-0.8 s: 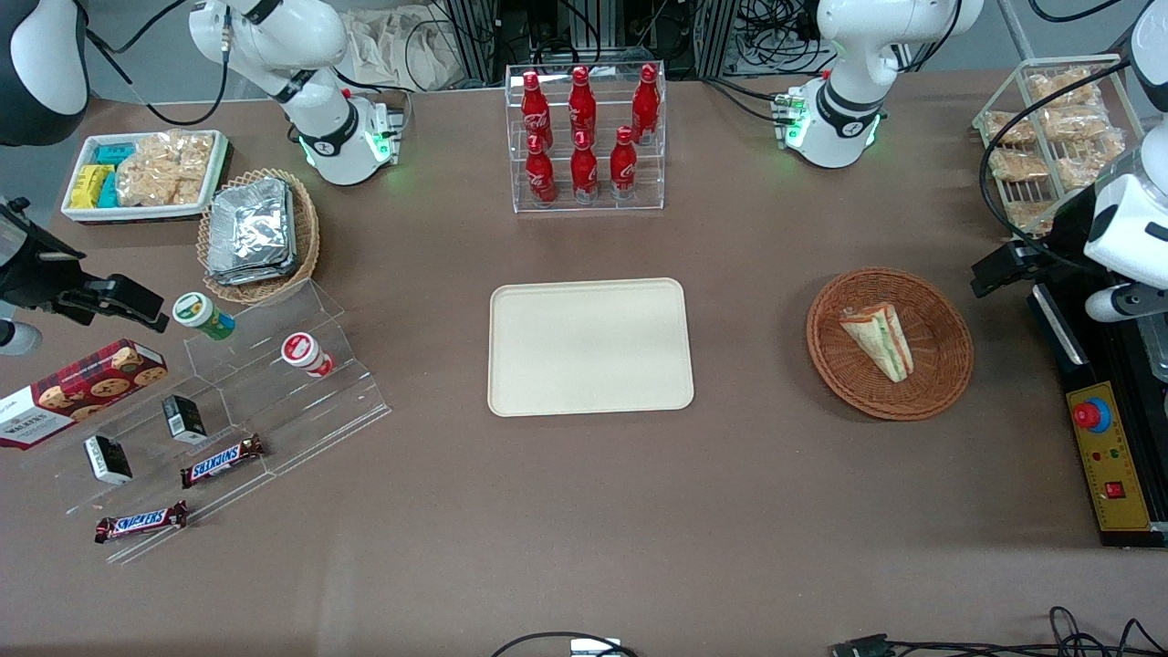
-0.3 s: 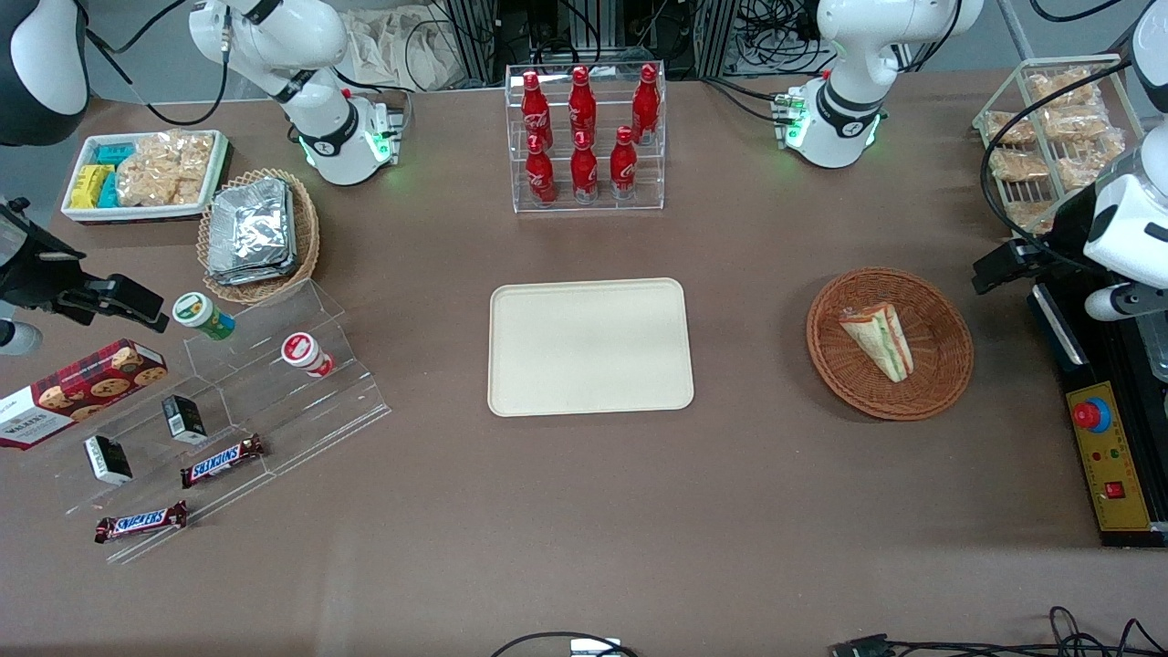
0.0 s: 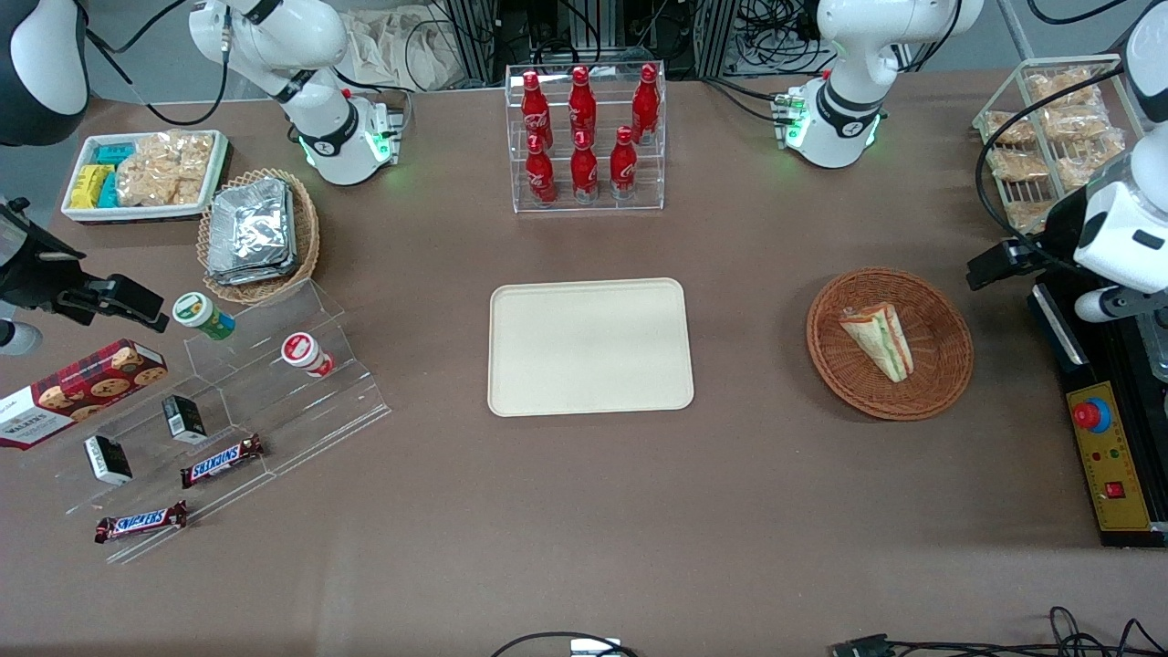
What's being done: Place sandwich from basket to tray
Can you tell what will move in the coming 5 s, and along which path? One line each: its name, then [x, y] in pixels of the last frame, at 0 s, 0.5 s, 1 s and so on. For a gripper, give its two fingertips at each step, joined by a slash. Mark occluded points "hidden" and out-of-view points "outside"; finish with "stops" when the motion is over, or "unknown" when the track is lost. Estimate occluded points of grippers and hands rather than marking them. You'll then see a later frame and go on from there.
wrapped triangular sandwich: [880, 339] [880, 339] [880, 339] [880, 339] [882, 339] [886, 338] [889, 338] [915, 315] [946, 281] [788, 281] [670, 292]
gripper: [974, 282]/[1043, 265] [929, 288]/[988, 269] [889, 311]/[938, 289] [872, 331]/[914, 309] [862, 333]/[902, 312] [865, 336]/[888, 323] [873, 333]/[884, 327] [927, 303]/[937, 299] [942, 260]/[955, 257] [767, 231]/[780, 232] [665, 257]/[676, 258]

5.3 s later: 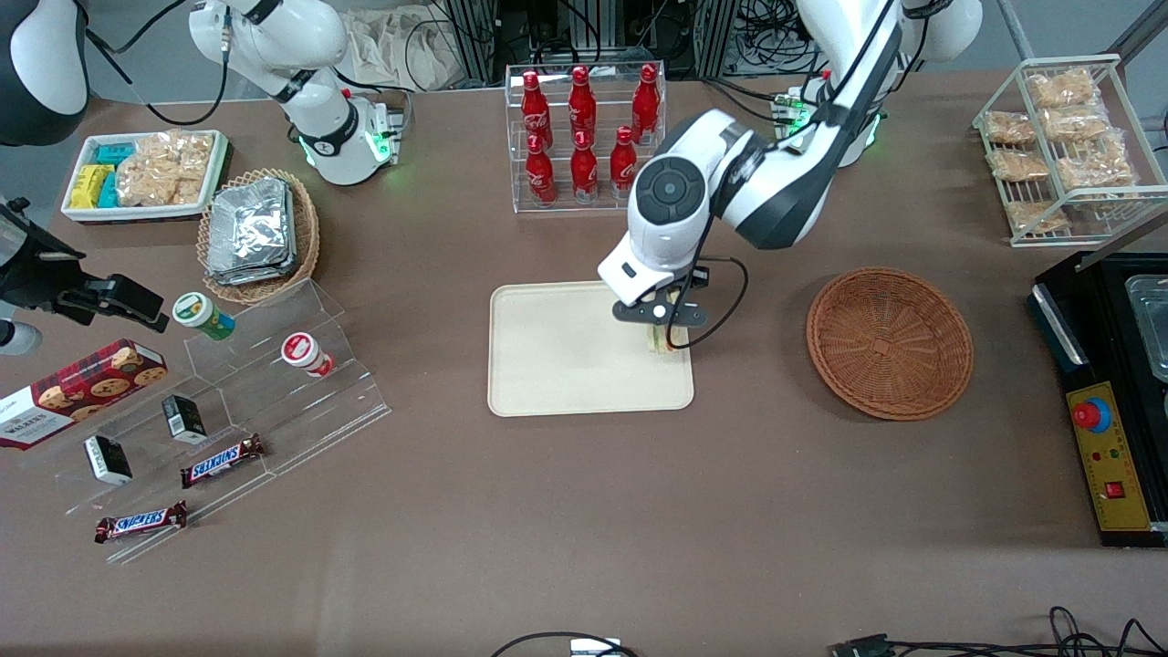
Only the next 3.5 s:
gripper: [657, 291]/[667, 291] [657, 313]/[666, 313] [656, 316]/[669, 316] [640, 314]/[685, 313] [645, 308]/[695, 306] [728, 320]/[788, 307] [869, 333]/[931, 311] [969, 304]/[1035, 285]

